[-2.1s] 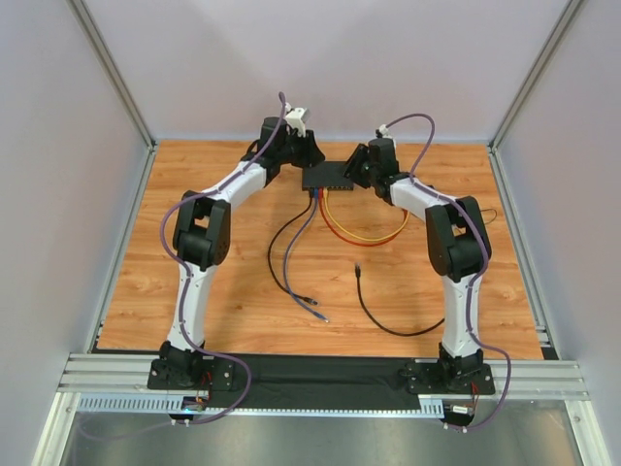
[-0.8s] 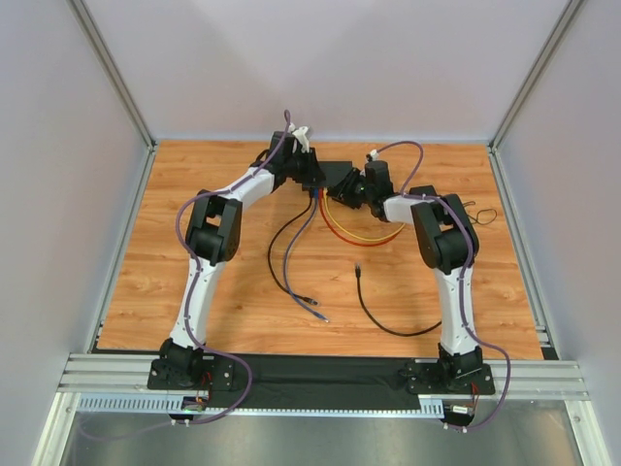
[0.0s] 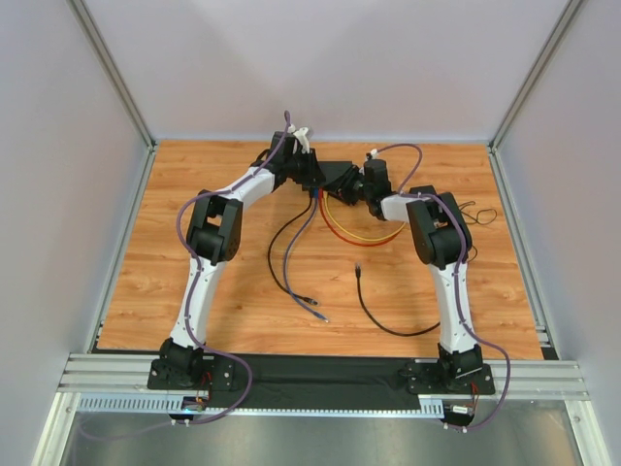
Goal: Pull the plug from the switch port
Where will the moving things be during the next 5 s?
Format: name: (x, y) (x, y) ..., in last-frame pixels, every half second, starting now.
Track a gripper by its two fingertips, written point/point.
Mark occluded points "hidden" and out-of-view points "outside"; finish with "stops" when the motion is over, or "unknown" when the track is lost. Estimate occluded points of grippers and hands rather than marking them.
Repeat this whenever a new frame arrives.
robot's left gripper: (322, 179)/(325, 179) (322, 180)/(325, 179) (324, 180)/(327, 179) (325, 180)/(328, 179) (303, 179)/(315, 183) (303, 176)/(313, 185) (295, 180)/(304, 189) (298, 176)/(306, 185) (302, 179)/(310, 190) (306, 179)/(314, 189) (306, 178)/(315, 188)

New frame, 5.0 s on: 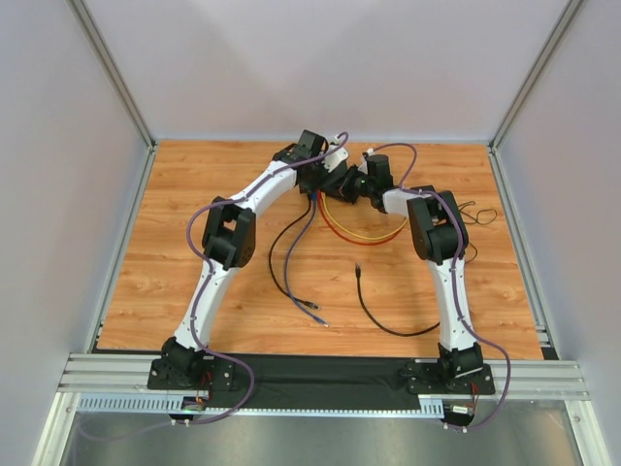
yellow cable: (367, 237) (367, 237) (369, 240) (374, 246) (402, 262) (422, 304) (408, 322) (405, 327) stops
robot's left gripper: (307, 178)/(315, 188) (308, 179)/(316, 188) (308, 178)/(315, 187) (306, 181)/(315, 190) (304, 148)/(316, 157) (290, 171)/(302, 178) (292, 166)/(304, 172) (296, 165)/(307, 171) (300, 146)/(310, 151) (301, 164)/(310, 169) (300, 164)/(308, 169)
robot's right gripper: (323, 192)/(323, 192) (323, 192)/(323, 192) (321, 199)/(321, 199) (329, 203)/(329, 203) (361, 193)/(361, 194) (390, 244)/(391, 244) (364, 253)/(364, 253) (354, 246)/(372, 252) (329, 166)/(343, 172) (320, 184)/(330, 190) (318, 187)/(325, 192)

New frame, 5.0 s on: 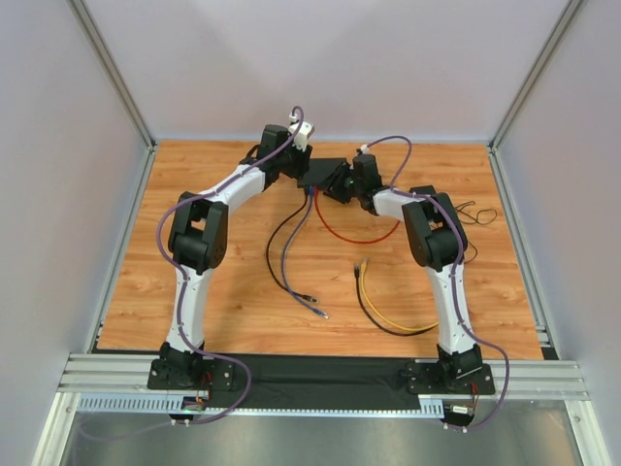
robot's left gripper: (300, 164)/(308, 169) (300, 165)/(308, 169) (300, 165)/(309, 170) (304, 171)/(312, 178) (315, 175)/(323, 184) (312, 174)/(319, 182) (313, 176)/(319, 183) (312, 178)/(319, 186) (313, 178)/(320, 186) stops

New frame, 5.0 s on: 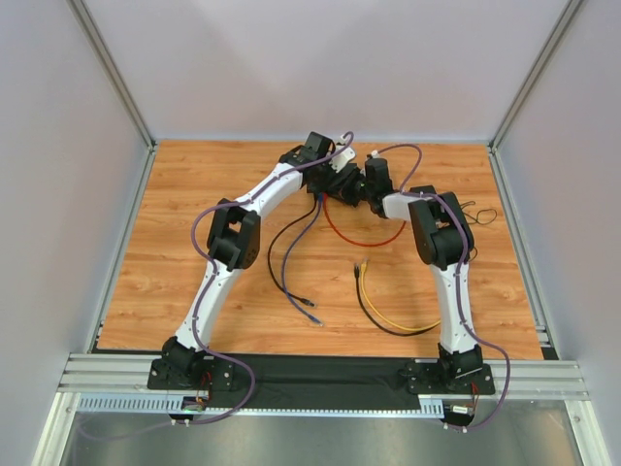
red cable: (364, 245) (362, 251) (367, 258) (375, 256) (432, 303) (417, 330) (408, 328) stops
robot's left gripper: (317, 181)/(324, 189) (316, 179)/(322, 187) (316, 180)/(324, 189) (308, 155)/(319, 164) (304, 152)/(316, 160) (306, 154)/(317, 162) (309, 158)/(320, 166) (307, 153)/(317, 161) (309, 166)/(319, 172) (311, 163)/(321, 170) (308, 175)/(318, 180)
robot's right gripper: (327, 193)/(327, 194) (323, 199)/(324, 200) (328, 207)/(328, 207) (345, 184)/(345, 184) (401, 208)/(402, 208) (380, 248)/(381, 248) (357, 251)/(366, 254) (331, 177)/(344, 182) (321, 190)/(331, 196) (320, 184)/(325, 190) (319, 184)/(324, 190)

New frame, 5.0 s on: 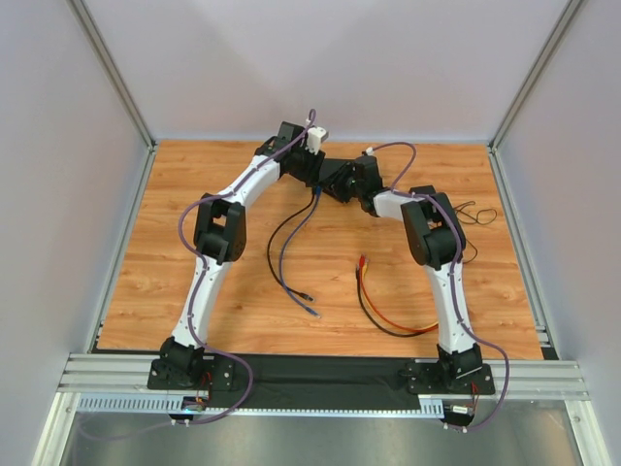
blue cable: (280, 255) (280, 255) (278, 252) (278, 252) (278, 252) (278, 257) (278, 259) (278, 260) (271, 270) (294, 277) (307, 294)
robot's right gripper: (319, 184)/(324, 190) (320, 186)/(321, 188) (320, 187)/(320, 188) (321, 188)/(321, 188) (321, 189)/(321, 189) (323, 192)/(324, 192) (325, 194)/(325, 195) (325, 195)/(325, 195) (318, 206)/(318, 206) (334, 205)/(334, 205) (344, 230)/(345, 231)

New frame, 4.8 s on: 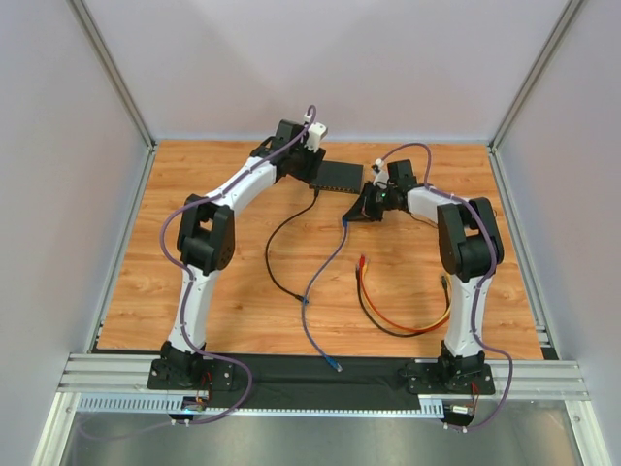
blue cable: (307, 290) (308, 301) (310, 309) stops
robot's left gripper: (303, 169)/(316, 176) (305, 171)/(318, 178) (301, 166)/(314, 173) (298, 163)/(311, 170) (299, 163)/(311, 169) (296, 176)/(307, 182) (292, 171)/(305, 176) (292, 177)/(305, 178) (304, 172)/(316, 171) (305, 185)/(314, 181) (301, 173)/(312, 172)
robot's right gripper: (344, 219)/(344, 219) (338, 222)/(351, 227) (318, 184)/(329, 192) (314, 189)/(323, 196) (315, 188)/(321, 195) (315, 184)/(320, 191) (325, 186)/(335, 193) (349, 174)/(365, 182) (349, 168)/(365, 176) (340, 164)/(355, 171) (345, 174)/(363, 181)

